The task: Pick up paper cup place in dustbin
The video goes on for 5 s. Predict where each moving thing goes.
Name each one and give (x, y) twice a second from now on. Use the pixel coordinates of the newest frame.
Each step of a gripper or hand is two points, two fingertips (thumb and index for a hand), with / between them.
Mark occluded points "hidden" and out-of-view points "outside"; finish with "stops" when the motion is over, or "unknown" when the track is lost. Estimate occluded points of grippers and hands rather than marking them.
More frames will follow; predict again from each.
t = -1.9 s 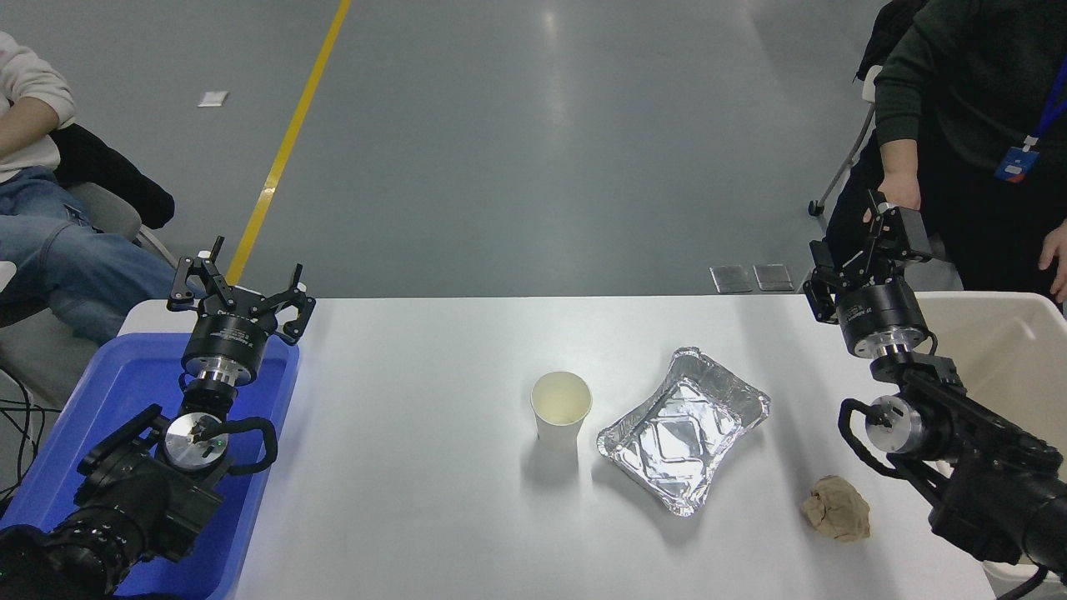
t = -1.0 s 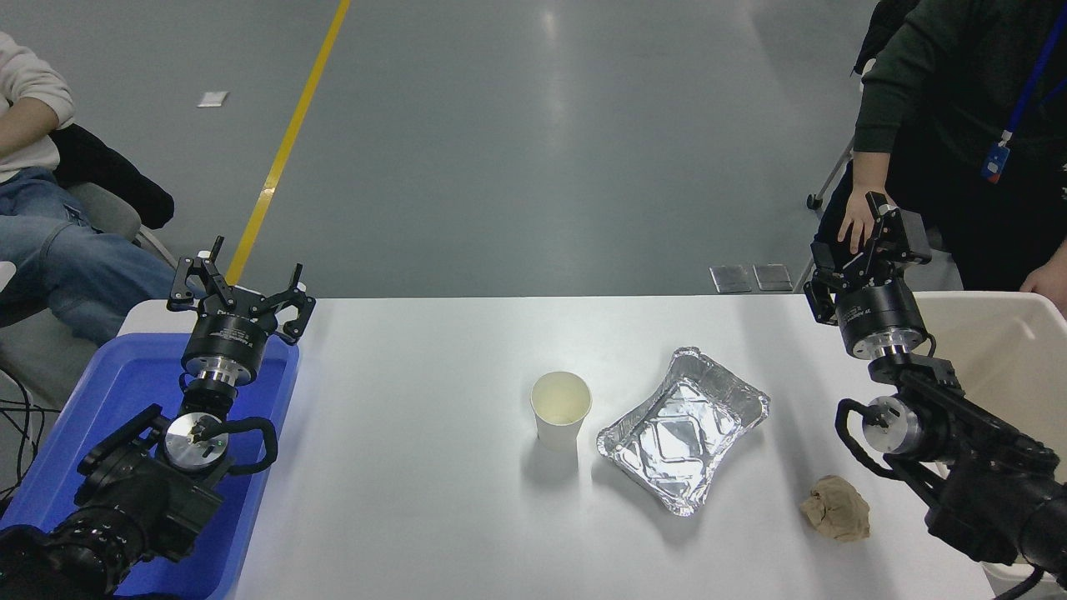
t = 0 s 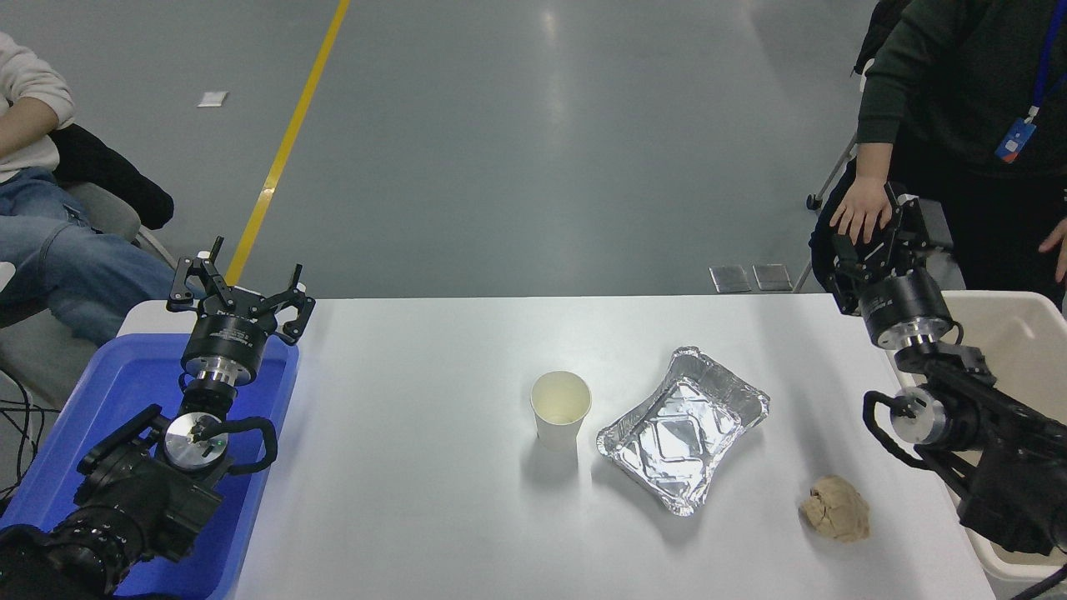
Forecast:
right gripper: (839, 237)/(890, 187) (825, 189)/(833, 137) (773, 147)/(761, 119) (684, 139)/(684, 149) (616, 192)/(625, 207) (572, 260)/(583, 278) (572, 289)/(581, 306) (574, 310)/(579, 324) (572, 348)/(576, 361) (571, 371)/(575, 384) (575, 381)/(578, 394)
left hand: (889, 223)/(867, 243) outside outside (894, 187)/(874, 207) outside outside outside (899, 174)/(877, 189) (891, 196)/(870, 207) (878, 236)/(855, 245) (870, 243)/(850, 252)
right hand: (1040, 250)/(1059, 280) outside outside outside outside outside (950, 270)/(949, 283) outside outside outside (1028, 269)/(1041, 291)

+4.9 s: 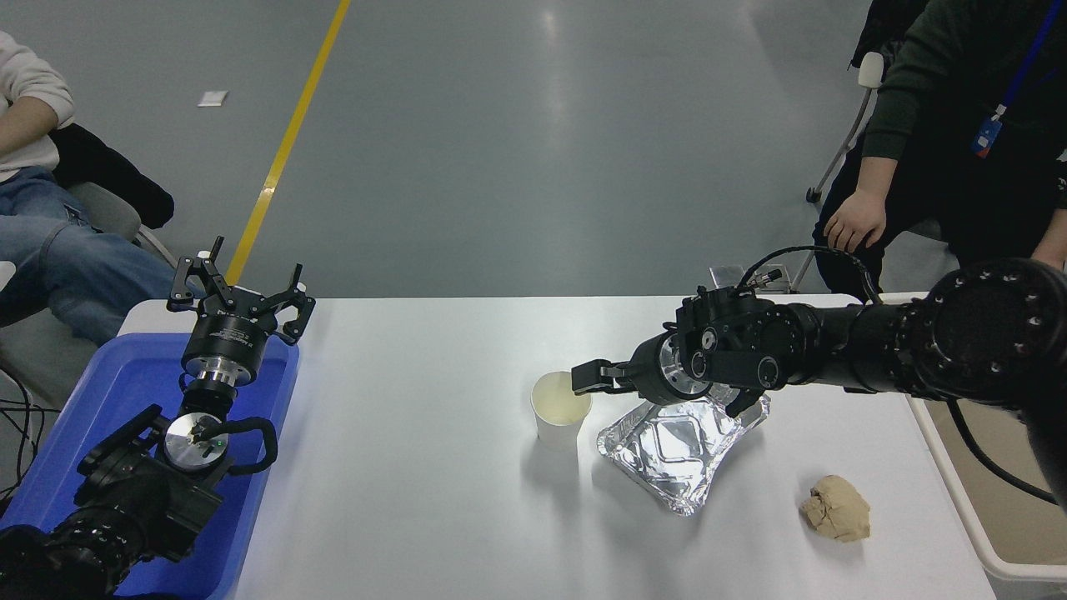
white paper cup: (560, 408) (565, 408) (575, 412) (572, 391) (567, 370) (593, 275) (669, 166) (744, 105) (952, 81) hidden hidden
right gripper: (574, 378)/(577, 392) (582, 392)/(583, 405) (593, 398)/(597, 412) (585, 377)/(590, 390) (577, 355)/(582, 368) (610, 253)/(615, 271) (695, 149)/(697, 166) (776, 93)/(776, 110) (981, 75)/(984, 93) outside outside
right hand: (1030, 267)/(1042, 288) (1019, 280)/(1037, 300) (1019, 282)/(1037, 302) outside outside (1019, 283)/(1039, 302) stops

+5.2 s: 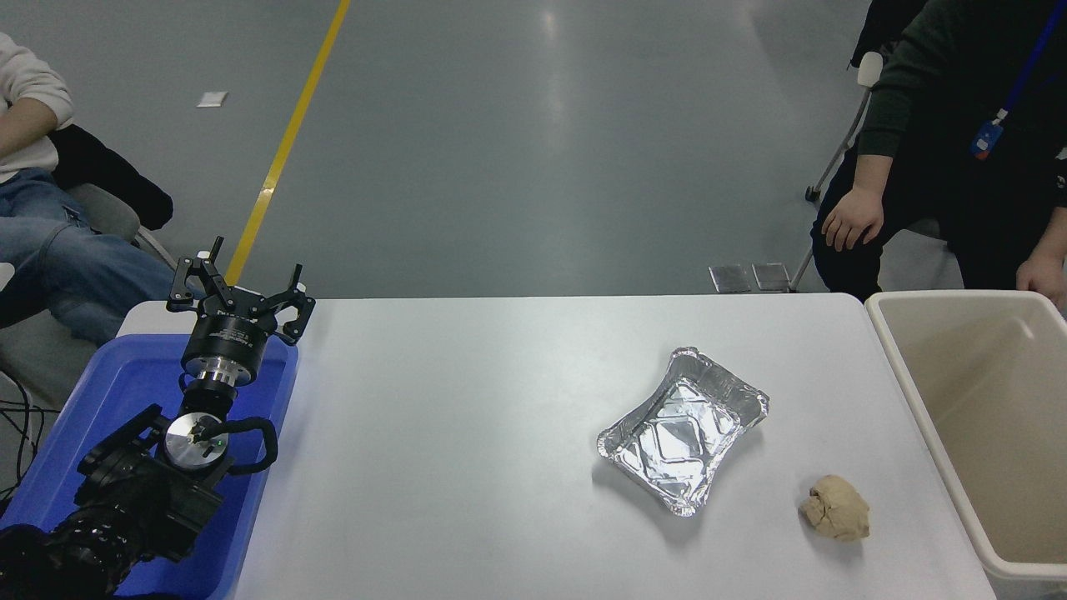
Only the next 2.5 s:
white paper cup: hidden (1045, 387) (956, 465) hidden hidden hidden
right gripper: outside (1034, 388)/(1047, 382) (1024, 387)/(1045, 378) outside outside (864, 90)/(862, 107)

